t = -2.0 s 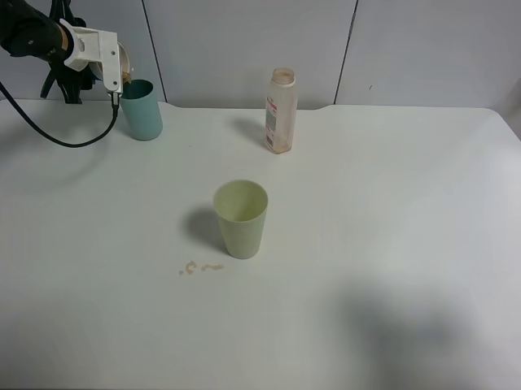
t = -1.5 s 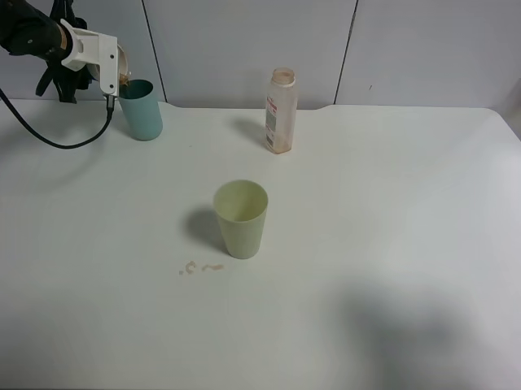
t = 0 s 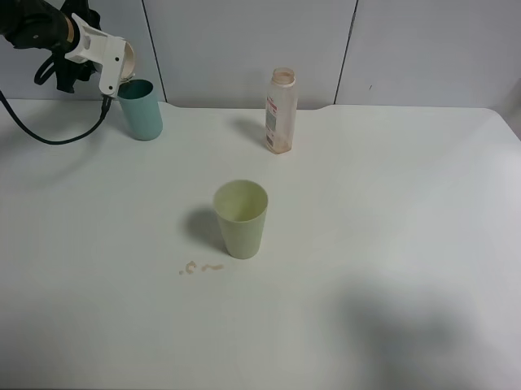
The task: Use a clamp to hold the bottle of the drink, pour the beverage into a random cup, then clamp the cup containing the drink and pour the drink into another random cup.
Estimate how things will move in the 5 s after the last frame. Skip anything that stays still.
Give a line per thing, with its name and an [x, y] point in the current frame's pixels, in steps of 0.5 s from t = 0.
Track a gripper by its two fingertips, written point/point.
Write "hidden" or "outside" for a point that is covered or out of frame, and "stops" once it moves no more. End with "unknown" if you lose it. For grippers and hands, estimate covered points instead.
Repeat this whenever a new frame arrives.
paper cup with blue sleeve: [107, 56] [107, 55] [110, 51] [95, 43] [76, 44] [69, 64] [67, 83] [61, 98] [68, 116] [69, 123] [71, 128]
black robot gripper: [91, 72]/[98, 28] [90, 72]/[98, 27] [99, 72]/[91, 26] [93, 69]/[73, 30] [83, 74]/[54, 44] [84, 93]/[48, 74] [88, 109]/[48, 96] [87, 121]/[46, 113] [94, 134]/[53, 128] [98, 139]/[55, 134] [100, 144]/[57, 139]

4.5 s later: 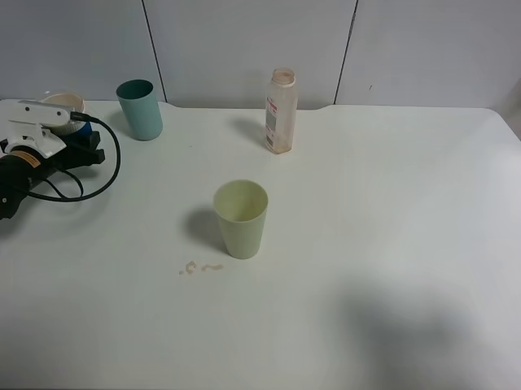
paper cup with blue sleeve: [69, 123] [71, 128] [73, 133] [75, 137] stops
black robot gripper: [98, 139]/[55, 134] [100, 144]/[57, 139] [102, 149]/[59, 143] [104, 152]/[60, 146] [108, 149]/[53, 143] [103, 136]/[42, 132] [86, 108]/[27, 110] [69, 81]/[12, 89] [42, 51]/[0, 58] outside outside

